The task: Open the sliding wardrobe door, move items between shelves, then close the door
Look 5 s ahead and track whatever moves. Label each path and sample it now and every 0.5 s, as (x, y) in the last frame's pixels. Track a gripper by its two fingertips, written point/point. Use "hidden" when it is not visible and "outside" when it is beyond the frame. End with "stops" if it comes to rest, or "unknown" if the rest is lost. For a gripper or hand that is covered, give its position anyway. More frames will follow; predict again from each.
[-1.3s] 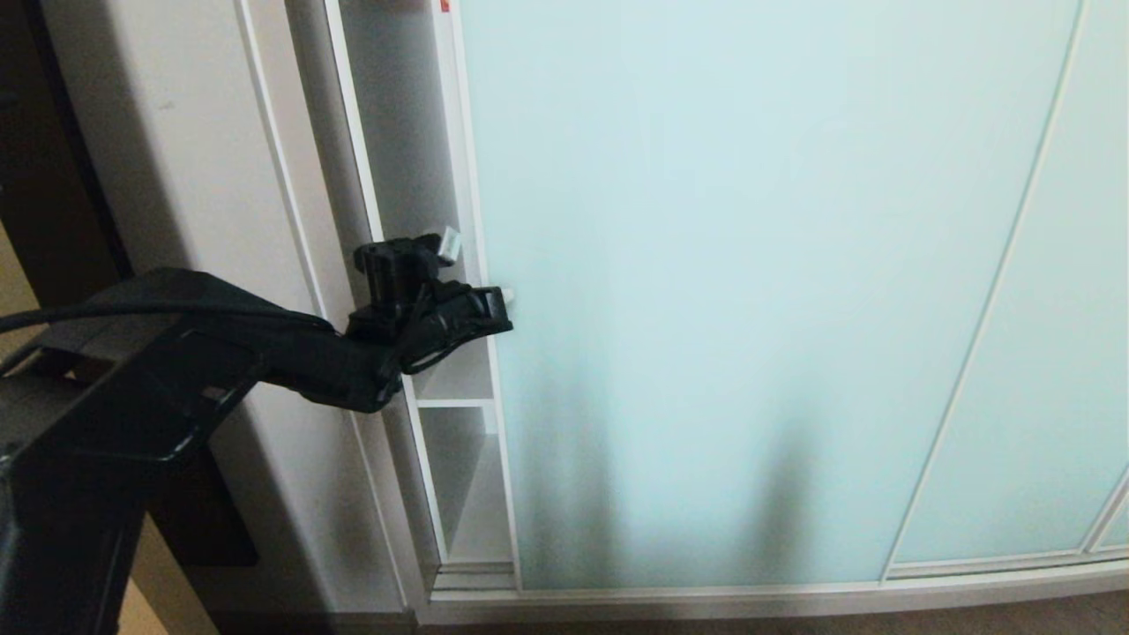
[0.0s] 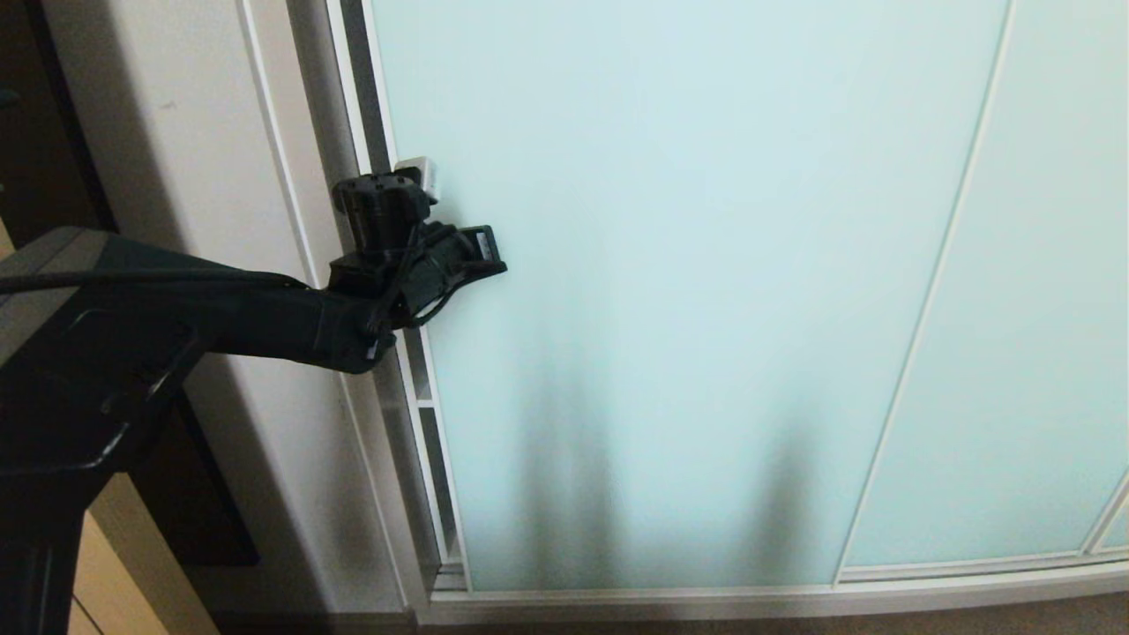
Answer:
pale blue sliding wardrobe door: (679, 273) (672, 273) (671, 273) (664, 272) (643, 272) (623, 272) stops
robot's left gripper: (475, 226)/(476, 225) (438, 224)/(439, 224) (425, 231)/(425, 230) (411, 231)/(412, 231) (383, 223)/(384, 223) (375, 215)/(376, 215) (365, 221)/(366, 221) (361, 206)/(362, 206) (301, 188)/(302, 188) (97, 247)/(99, 247) outside

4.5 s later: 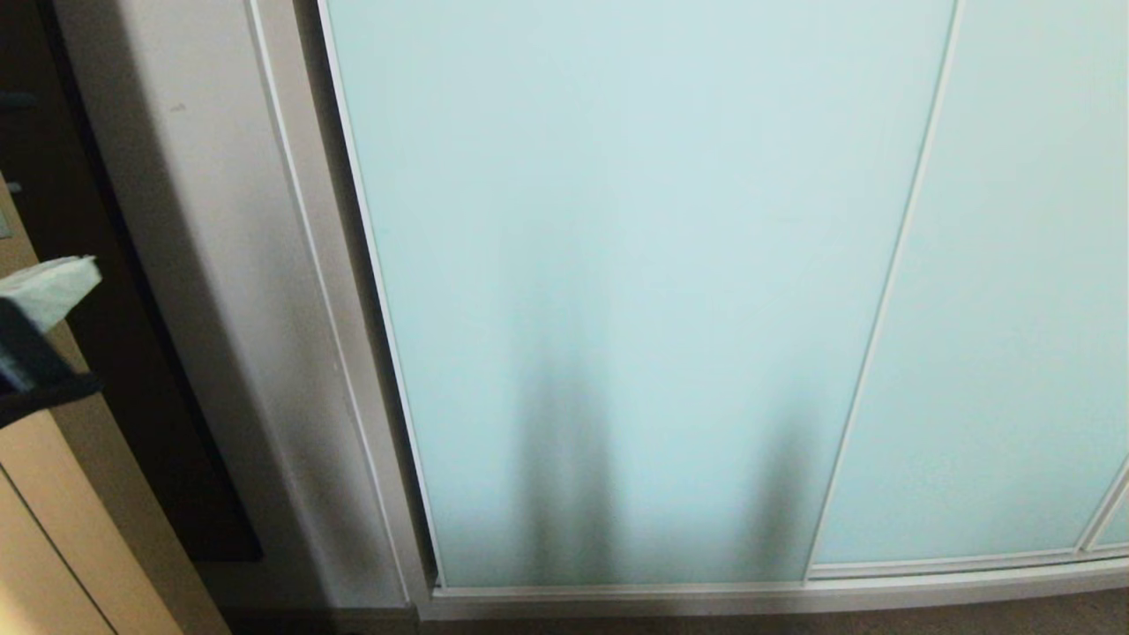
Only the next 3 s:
robot's left gripper: (81, 257)/(83, 257) outside outside outside stops

